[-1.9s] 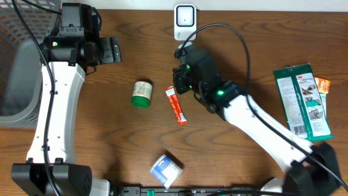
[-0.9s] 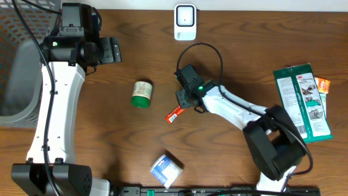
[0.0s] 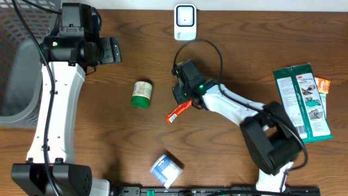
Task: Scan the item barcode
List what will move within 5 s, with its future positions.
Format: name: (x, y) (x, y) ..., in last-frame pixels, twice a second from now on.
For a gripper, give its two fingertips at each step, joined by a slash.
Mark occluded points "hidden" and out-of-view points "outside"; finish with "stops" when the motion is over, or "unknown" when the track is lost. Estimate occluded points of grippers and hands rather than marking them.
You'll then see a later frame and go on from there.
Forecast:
robot's right gripper: (179, 92)/(181, 91) (190, 108)/(192, 108) (185, 96)/(187, 95) (190, 103)/(190, 103) (188, 120)/(189, 120) (182, 113)/(189, 110) (181, 124)/(189, 118) (184, 124)/(192, 118) (179, 119)/(191, 109) (183, 125)/(196, 114) (188, 123)/(192, 120)

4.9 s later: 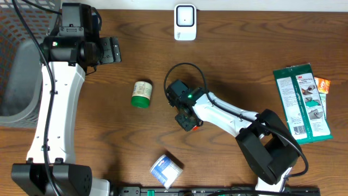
red stick sachet: (185, 112) (185, 110) (185, 109) (183, 101) (179, 84) (175, 66) (172, 50) (170, 42) (164, 40) stops
robot's left gripper: (89, 56)/(116, 51) (89, 56)/(116, 51) (89, 56)/(116, 51) (89, 56)/(116, 51) (104, 56)/(128, 52) (136, 53)/(151, 50) (151, 44)/(167, 44) (158, 43)/(174, 45) (162, 41)/(176, 43) (164, 40)/(174, 41) (164, 39)/(170, 40)
robot's right gripper: (187, 124)/(193, 119) (190, 121)/(190, 121) (191, 119)/(191, 119) (189, 113)/(189, 113) (186, 103)/(186, 103) (175, 78)/(175, 78) (170, 64)/(170, 64) (169, 57)/(169, 57) (163, 56)/(163, 56) stops

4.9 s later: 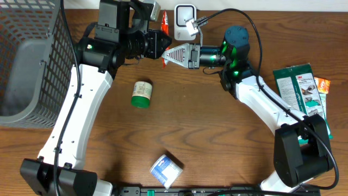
red stick sachet: (165, 39) (164, 41) (154, 52) (143, 58) (137, 50) (135, 44) hidden hidden (179, 23) stops
robot's left gripper: (164, 39)/(170, 40) (165, 39)/(166, 39) (158, 55)/(159, 55) (138, 56)/(139, 56) (138, 59)/(139, 59) (144, 33)/(145, 33) outside/(156, 0) (164, 11)/(164, 12) (171, 15)/(172, 16) (175, 19)/(175, 20) (173, 18)/(173, 19)
robot's right gripper: (163, 55)/(163, 55) (165, 53)/(167, 53) (198, 44)/(197, 46) (232, 47)/(231, 57) (228, 90)/(243, 103) (221, 113)/(243, 119) stops

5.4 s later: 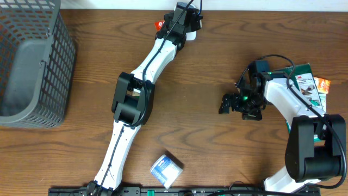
red stick sachet: (177, 21) (177, 21) (176, 21) (175, 20) (173, 19) (171, 18) (175, 28) (181, 44) (213, 72) (244, 99) (276, 127)
robot's left gripper: (173, 18)/(173, 19) (173, 18)/(173, 19) (173, 18)/(173, 19) (171, 17)/(171, 18) (171, 17)/(171, 18) (168, 16)/(168, 17) (160, 9)/(161, 10) (182, 45)/(182, 46) (233, 68)/(234, 68) (271, 111)/(281, 115) (255, 82)/(272, 88)
robot's right gripper: (220, 112)/(242, 118) (220, 112)/(242, 118) (220, 112)/(242, 118) (220, 112)/(242, 118) (220, 112)/(242, 118) (220, 112)/(242, 118) (220, 111)/(242, 117) (220, 112)/(233, 117) (281, 89)/(282, 90) (297, 88)/(303, 95) (289, 90)/(299, 101)

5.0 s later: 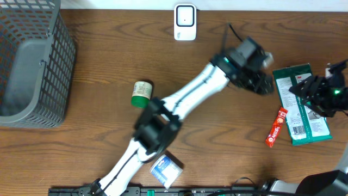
small jar with green lid: (141, 94) (141, 94) (141, 94) (141, 94) (143, 95) (152, 99) (155, 100) (161, 102) (167, 104) (174, 107) (181, 109)
robot's left gripper: (255, 82)/(272, 88) (194, 58)/(196, 58) (132, 54)/(140, 54) (113, 75)/(121, 75) (125, 89)/(131, 88) (139, 94)/(145, 94) (141, 96)/(147, 96) (149, 98)/(155, 98) (150, 99)/(156, 99) (158, 103)/(163, 104) (165, 107)/(170, 108)
robot's right gripper: (289, 90)/(299, 101) (259, 119)/(260, 119) (262, 132)/(262, 132) (258, 117)/(260, 120) (247, 113)/(250, 116) stops

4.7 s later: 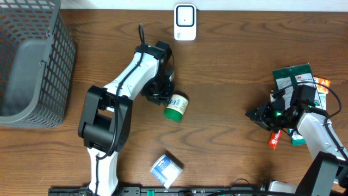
small jar with green lid: (176, 108) (184, 111) (191, 112) (193, 111) (190, 111) (187, 111) (190, 112) (192, 113) stops
robot's left gripper: (160, 105)/(166, 105) (168, 109)/(173, 110) (174, 113)/(180, 114) (176, 111)/(182, 113) (170, 108)/(179, 111) (170, 107)/(174, 109) (176, 110)/(179, 111) (181, 110)/(182, 111) (182, 111)/(183, 111) stops
robot's right gripper: (247, 114)/(250, 118) (246, 114)/(250, 118) (246, 115)/(250, 118) (246, 115)/(250, 118) (244, 113)/(252, 120) (244, 113)/(252, 120) (245, 113)/(253, 120) (241, 114)/(250, 121) (227, 118)/(236, 122) (210, 124)/(216, 127) (201, 127)/(206, 131)

